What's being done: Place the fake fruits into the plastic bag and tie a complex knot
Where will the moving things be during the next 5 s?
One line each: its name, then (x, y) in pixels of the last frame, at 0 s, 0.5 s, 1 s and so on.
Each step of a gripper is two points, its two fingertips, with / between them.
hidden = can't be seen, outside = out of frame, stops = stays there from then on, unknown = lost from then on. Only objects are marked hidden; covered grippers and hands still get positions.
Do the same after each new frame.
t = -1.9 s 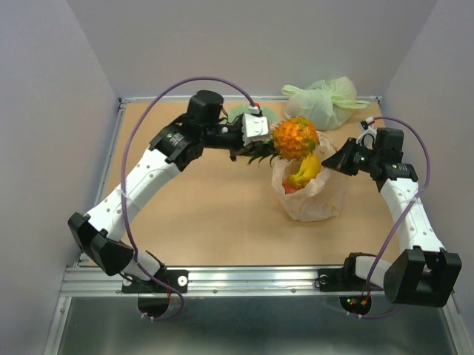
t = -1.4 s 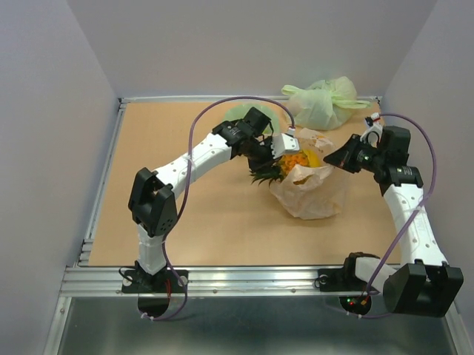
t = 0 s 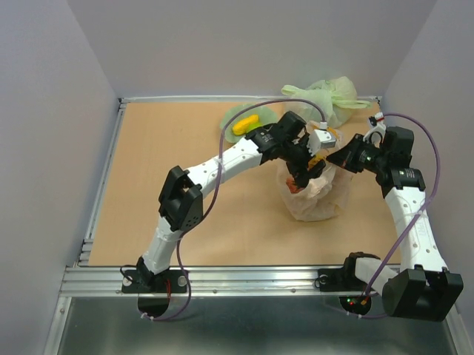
green fake pear: (256, 132) (256, 132) (256, 132) (256, 132) (256, 132) (255, 126) (251, 119) (275, 140) (297, 158) (297, 164) (293, 167)
robot's left gripper: (308, 167)/(315, 186) (239, 80)/(255, 97) (237, 126)/(257, 128) (242, 124)/(263, 123) (245, 136)/(264, 136) (248, 133)/(264, 134) (235, 117)/(253, 119) (261, 147)/(275, 161) (306, 147)/(318, 160) (301, 133)/(316, 152) (238, 88)/(255, 103)

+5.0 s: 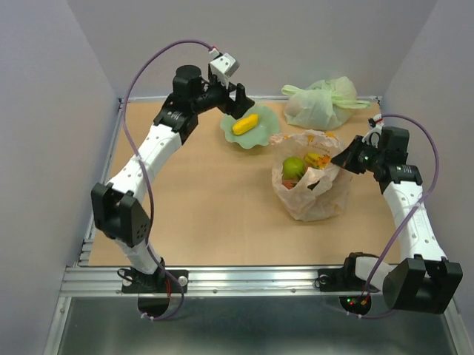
yellow oblong fake fruit: (245, 124) (245, 124) (246, 125) (247, 126) (248, 121) (256, 127) (287, 162) (304, 156) (301, 152) stops
robot's left gripper: (238, 88)/(255, 103) (242, 107)/(255, 120) (239, 115)/(251, 128) (241, 124)/(251, 133) (240, 133)/(248, 139) (234, 114)/(242, 124) (280, 172)/(285, 183) (300, 147)/(309, 159) (284, 139)/(296, 160) (289, 158)/(281, 190) (311, 173)/(295, 198)
robot's right gripper: (332, 159)/(332, 159) (331, 160)/(331, 160) (331, 161)/(331, 161) (331, 161)/(331, 161) (331, 161)/(331, 161) (328, 161)/(328, 161) (326, 159)/(326, 159) (327, 158)/(327, 158) (326, 159)/(326, 159) (324, 159)/(324, 159) (322, 160)/(322, 160)

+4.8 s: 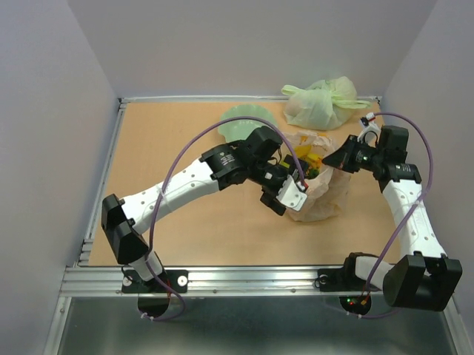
translucent peach plastic bag: (311, 176) (310, 175) (308, 174) (300, 174) (300, 180) (298, 179) (296, 177) (293, 172) (284, 164) (247, 175) (249, 192)
fake pineapple: (313, 174) hidden hidden hidden hidden (294, 173) (295, 171) (292, 163) hidden hidden hidden
green fake pear: (290, 169) (291, 168) (293, 167) hidden hidden hidden hidden hidden hidden (211, 201) (216, 214)
yellow oblong fake fruit: (299, 152) (300, 152) (301, 152) hidden hidden (277, 161) (278, 160) (278, 156) hidden hidden hidden
fake banana bunch: (314, 161) (313, 160) (310, 159) hidden hidden (295, 166) (295, 164) (291, 159) hidden hidden hidden
robot's left gripper: (306, 176)/(291, 203) (317, 176)/(303, 196) (323, 189)/(309, 205) (324, 197)/(324, 197) (325, 186)/(325, 186) (321, 172)/(321, 172) (322, 160)/(322, 160) (328, 147)/(328, 147) (310, 123)/(310, 123) (290, 109)/(290, 109) (294, 135)/(294, 135)
robot's right gripper: (323, 160)/(323, 160) (321, 159)/(321, 159) (315, 159)/(315, 159) (296, 158)/(296, 158) (287, 157)/(300, 154) (333, 148)/(348, 137) (329, 166)/(340, 141) (303, 173)/(306, 153) (275, 151)/(275, 151) (251, 144)/(251, 144) (268, 175)/(268, 175)

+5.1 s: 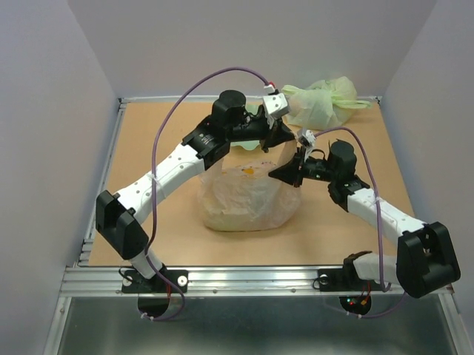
translucent peach plastic bag: (250, 194) (252, 195) (255, 196) (256, 197) (256, 197) (257, 194) (260, 193) (261, 192) (266, 187) (265, 188) (261, 192)
green fake pear: (216, 216) (218, 215) (220, 213) (221, 214) (221, 213) (226, 209) hidden hidden hidden (232, 198) (230, 196)
robot's left gripper: (295, 134)/(295, 134) (251, 84)/(266, 111) (229, 138)/(241, 163) (240, 135)/(247, 162) (253, 156)/(253, 160) (245, 181)/(245, 181) (237, 227)/(237, 227) (236, 232)/(236, 232) (248, 219)/(248, 219) (262, 145)/(262, 145) (246, 138)/(246, 138)
robot's right gripper: (268, 174)/(268, 174) (272, 176)/(272, 176) (275, 182)/(275, 182) (277, 189)/(277, 189) (277, 186)/(277, 186) (280, 182)/(280, 182) (277, 188)/(277, 188) (278, 190)/(278, 190) (283, 174)/(283, 174) (284, 170)/(284, 170) (278, 197)/(278, 197)

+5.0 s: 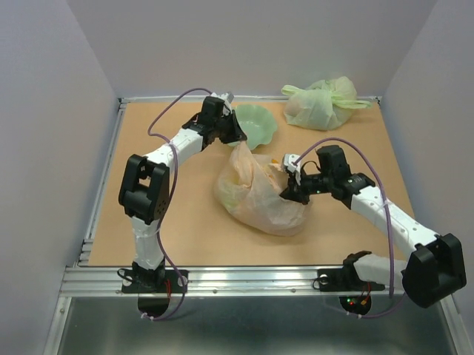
robot's left gripper: (246, 138)/(246, 138) (243, 156)/(243, 156) (252, 126)/(252, 126) (253, 134)/(253, 134) (258, 126)/(258, 126) (277, 129)/(277, 129) (277, 127)/(277, 127) (256, 158)/(256, 158) (243, 178)/(243, 178) (220, 179)/(220, 179) (240, 114)/(248, 142)
robot's right gripper: (278, 197)/(278, 197) (282, 205)/(282, 205) (279, 192)/(283, 176) (295, 199)/(307, 178) (294, 187)/(294, 187) (276, 182)/(276, 182) (277, 175)/(277, 175) (277, 176)/(277, 176) (291, 162)/(291, 162) (298, 175)/(298, 175) (298, 175)/(298, 175)

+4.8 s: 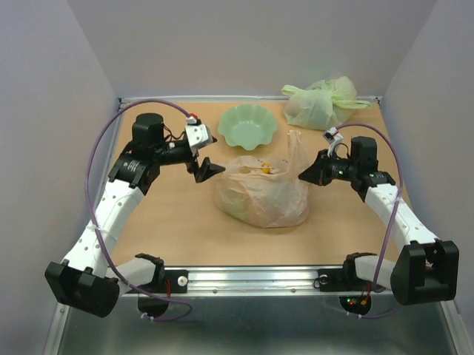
green fake pear: (234, 203) (234, 203) (234, 203) (234, 203) (234, 203) (235, 213) (235, 214) stops
robot's left gripper: (218, 141)/(226, 168) (267, 148)/(268, 163) (258, 171)/(258, 171) (260, 151)/(259, 163) (252, 171)/(252, 171) (243, 185)/(243, 185) (220, 111)/(228, 137) (182, 166)/(190, 189) (211, 170)/(217, 197) (237, 167)/(237, 167) (263, 183)/(263, 183)
robot's right gripper: (298, 175)/(298, 175) (298, 175)/(298, 175) (299, 174)/(299, 174) (299, 174)/(299, 174) (299, 174)/(299, 174) (297, 171)/(297, 171) (298, 171)/(298, 171) (298, 170)/(298, 170) (297, 170)/(297, 170) (293, 173)/(293, 173) (280, 171)/(280, 171)

